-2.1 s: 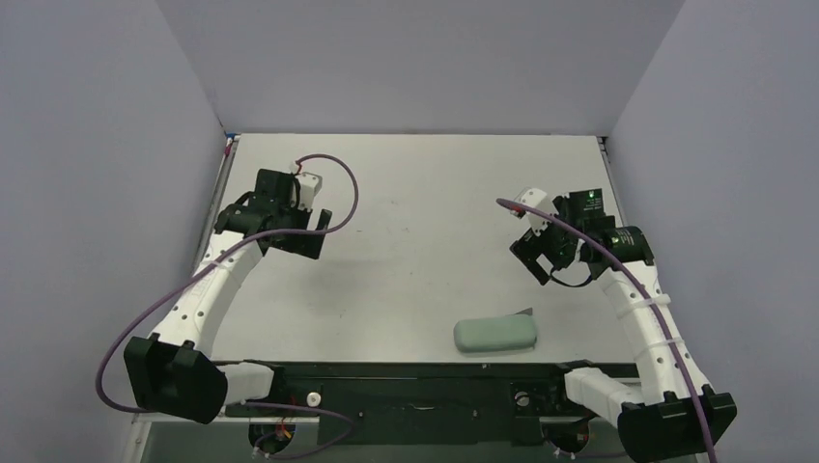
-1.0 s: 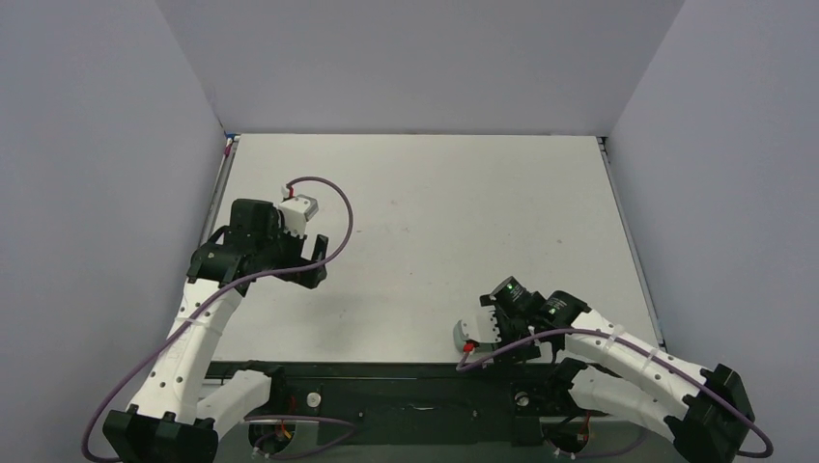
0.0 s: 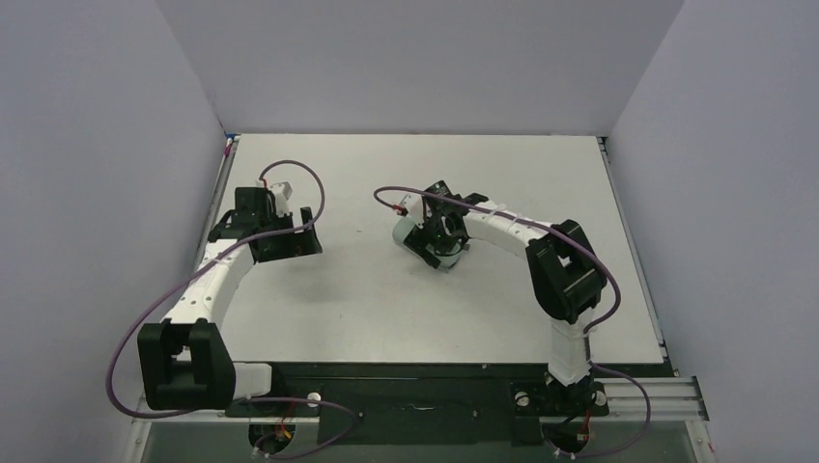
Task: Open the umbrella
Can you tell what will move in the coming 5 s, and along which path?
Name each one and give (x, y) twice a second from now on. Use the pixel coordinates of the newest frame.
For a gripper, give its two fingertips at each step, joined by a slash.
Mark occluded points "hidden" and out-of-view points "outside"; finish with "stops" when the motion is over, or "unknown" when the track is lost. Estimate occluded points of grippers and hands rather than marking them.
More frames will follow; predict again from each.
pale green zippered case: (427, 243) (420, 243) (414, 245) (408, 248) (404, 248) (403, 249) (409, 252) (414, 254) stops
left gripper: (306, 207)/(285, 210) (339, 230)/(318, 233) (371, 255)/(354, 255) (404, 282)/(392, 275) (405, 275)/(397, 270) (398, 272)/(394, 268) (388, 260)/(384, 257) (384, 252)/(380, 250) stops
right gripper: (431, 265)/(448, 246) (429, 250)/(452, 237) (424, 248)/(447, 243) (417, 254)/(437, 259) (413, 255)/(431, 261) (409, 254)/(429, 258) (411, 265)/(431, 258) (425, 268)/(445, 256) (451, 270)/(467, 258) (453, 274)/(465, 261) (441, 273)/(451, 258)

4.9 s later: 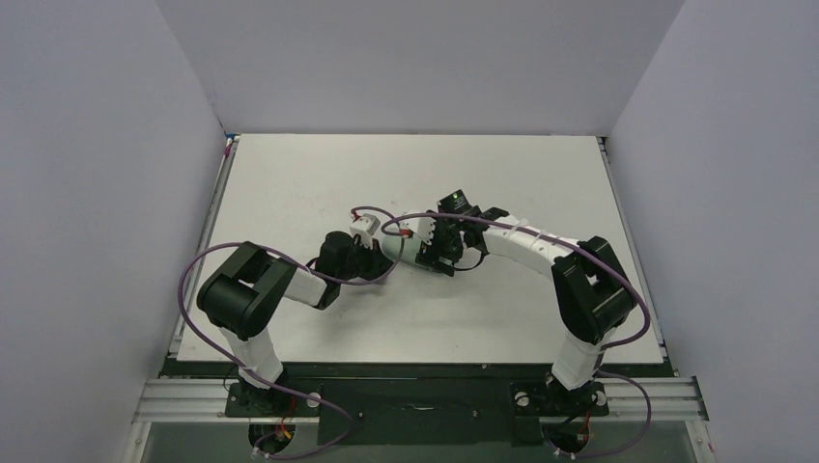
pale green zippered case: (417, 251) (418, 251) (423, 253) (424, 255) (424, 252) (430, 247) (429, 252) (429, 250) (434, 246) (433, 255) (431, 265)
left gripper: (384, 251)/(380, 248) (383, 249)/(379, 247) (379, 249)/(375, 247) (382, 255)/(378, 253) (388, 260)/(384, 257) (403, 266)/(399, 263) (408, 268)/(404, 266) (408, 269)/(404, 266) (402, 269)/(398, 266) (403, 270)/(399, 267) (407, 259)/(403, 257)
right gripper: (442, 274)/(452, 258) (438, 271)/(445, 255) (439, 268)/(439, 247) (441, 267)/(431, 239) (455, 251)/(450, 221) (456, 240)/(479, 238) (430, 236)/(457, 246) (434, 238)/(452, 244) (435, 241)/(453, 243) (430, 252)/(449, 248) (430, 263)/(449, 254)

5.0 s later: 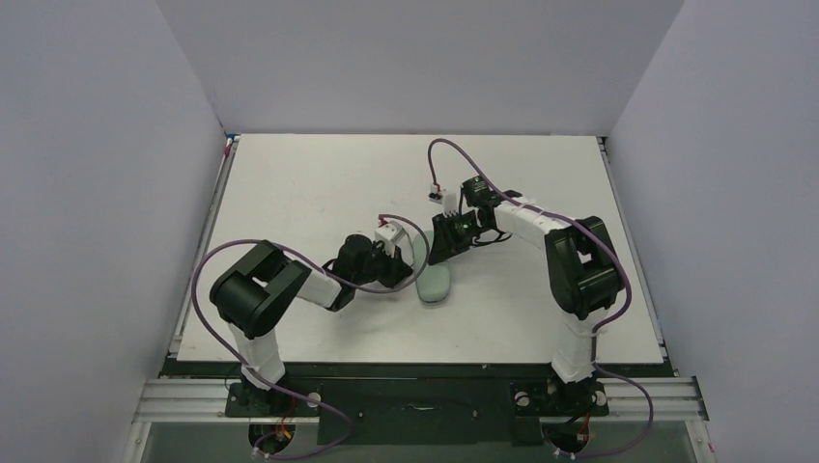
pale green zippered case: (431, 266) (439, 267) (435, 269) (433, 274) (430, 276) (426, 279) (431, 273) (453, 254) (530, 220) (539, 216) (539, 216)
lavender folding umbrella: hidden hidden hidden (439, 273) (438, 274) (438, 275) (442, 270) (464, 255) (538, 221) (546, 188) (502, 178)
left gripper: (407, 258)/(403, 256) (399, 235)/(388, 237) (377, 223)/(358, 225) (374, 221)/(355, 224) (387, 227)/(372, 230) (385, 229)/(374, 231) (384, 225)/(371, 227) (380, 211)/(360, 214) (358, 187)/(338, 191) (336, 163)/(316, 168) (340, 166)/(321, 158)
right gripper: (430, 263)/(449, 255) (432, 266)/(453, 256) (431, 268)/(449, 259) (418, 275)/(433, 268) (414, 269)/(433, 269) (420, 261)/(443, 269) (431, 268)/(452, 268) (453, 249)/(471, 252) (525, 214)/(543, 218) (536, 182)/(553, 187) (498, 180)/(511, 178)

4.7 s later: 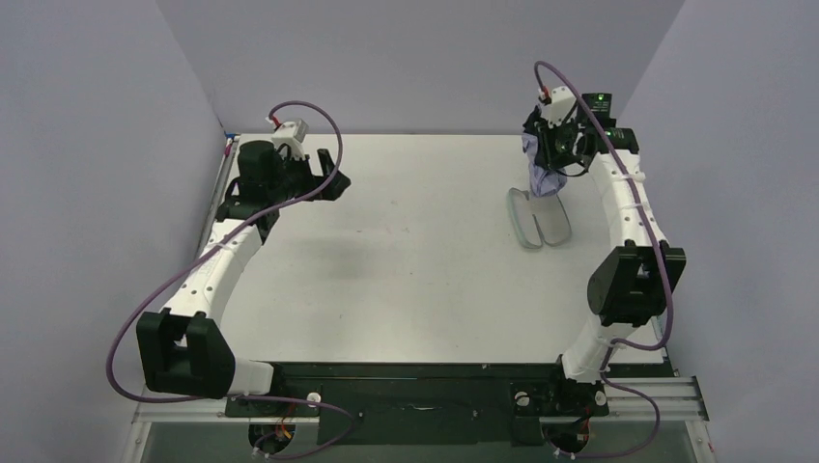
lavender folding umbrella: (544, 162) (465, 192) (436, 217) (435, 228) (438, 233) (452, 226) (452, 235) (443, 241) (438, 245) (434, 249) (428, 252)
left gripper: (324, 150)/(303, 155) (355, 180)/(337, 160) (370, 227)/(360, 189) (381, 250)/(379, 212) (386, 239)/(386, 226) (362, 234)/(362, 229) (370, 247)/(365, 217) (412, 251)/(413, 219) (423, 255)/(425, 234) (423, 260)/(424, 249) (407, 261)/(406, 252)
right gripper: (535, 157)/(552, 164) (464, 200)/(475, 190) (440, 230)/(446, 213) (441, 239)/(442, 221) (444, 243)/(444, 224) (468, 237)/(469, 217) (474, 242)/(475, 223) (469, 246)/(470, 228) (467, 249)/(468, 231) (465, 252)/(467, 233) (462, 255)/(464, 235)

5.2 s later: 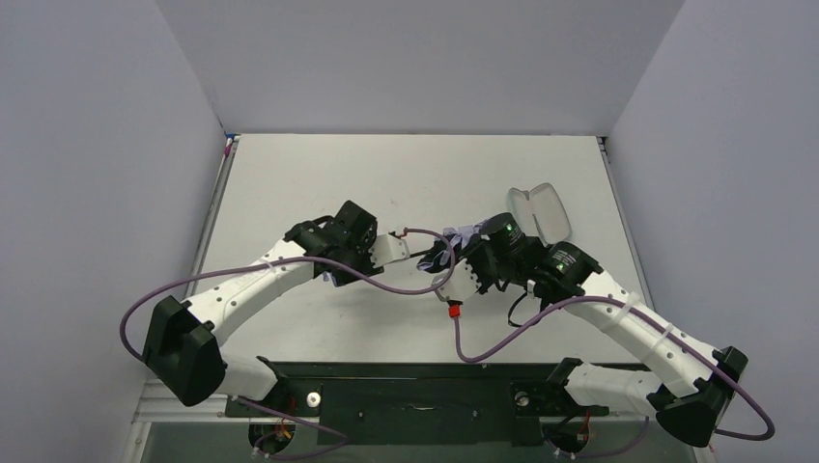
lavender folding umbrella: (425, 253) (425, 259) (425, 257) (425, 251) (429, 230) (425, 179) (416, 148) (399, 155) (405, 160) (425, 168) (433, 170)
left gripper: (399, 262)/(398, 253) (379, 270)/(377, 262) (371, 269)/(369, 261) (366, 262)/(364, 252) (370, 191)/(345, 172) (365, 166)/(339, 147) (385, 162)/(367, 148) (414, 157)/(400, 146) (413, 158)/(408, 152) (431, 174)/(427, 167) (414, 143)/(411, 126)
right gripper: (461, 256)/(463, 237) (473, 257)/(473, 238) (478, 256)/(477, 237) (481, 251)/(480, 232) (469, 247)/(473, 228) (450, 216)/(462, 202) (424, 192)/(437, 179) (407, 197)/(423, 181) (426, 183)/(454, 157) (408, 209)/(432, 172) (406, 203)/(418, 177)

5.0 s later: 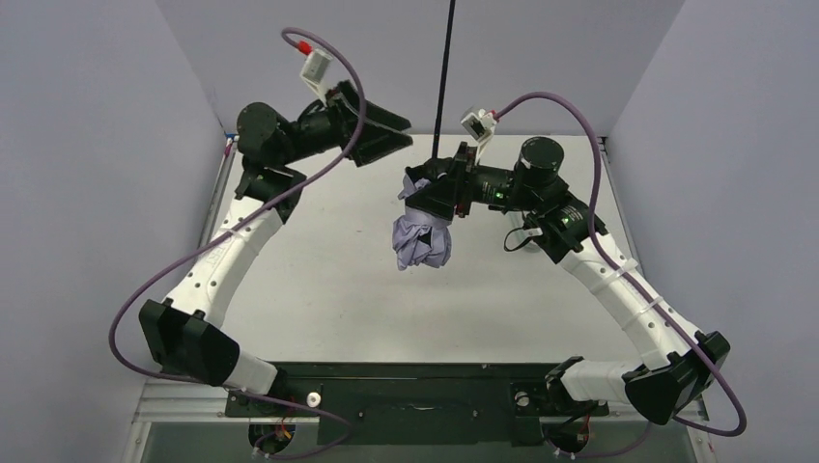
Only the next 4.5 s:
lavender folding umbrella: (434, 170) (455, 151) (453, 142) (438, 135) (425, 128) (438, 140) (443, 141) (449, 149) stops
left gripper: (412, 141)/(409, 123) (398, 176)/(373, 146) (429, 218)/(418, 186) (419, 196)/(410, 181) (418, 191)/(408, 175) (421, 207)/(410, 186) (418, 197)/(404, 173) (423, 189)/(408, 160) (426, 192)/(420, 171) (421, 192)/(416, 175)
right gripper: (406, 202)/(417, 178) (423, 165)/(436, 147) (425, 154)/(439, 137) (422, 144)/(438, 126) (410, 140)/(435, 122) (396, 139)/(422, 119) (408, 133)/(428, 117) (416, 144)/(433, 127) (412, 152)/(429, 135) (413, 151)/(430, 133)

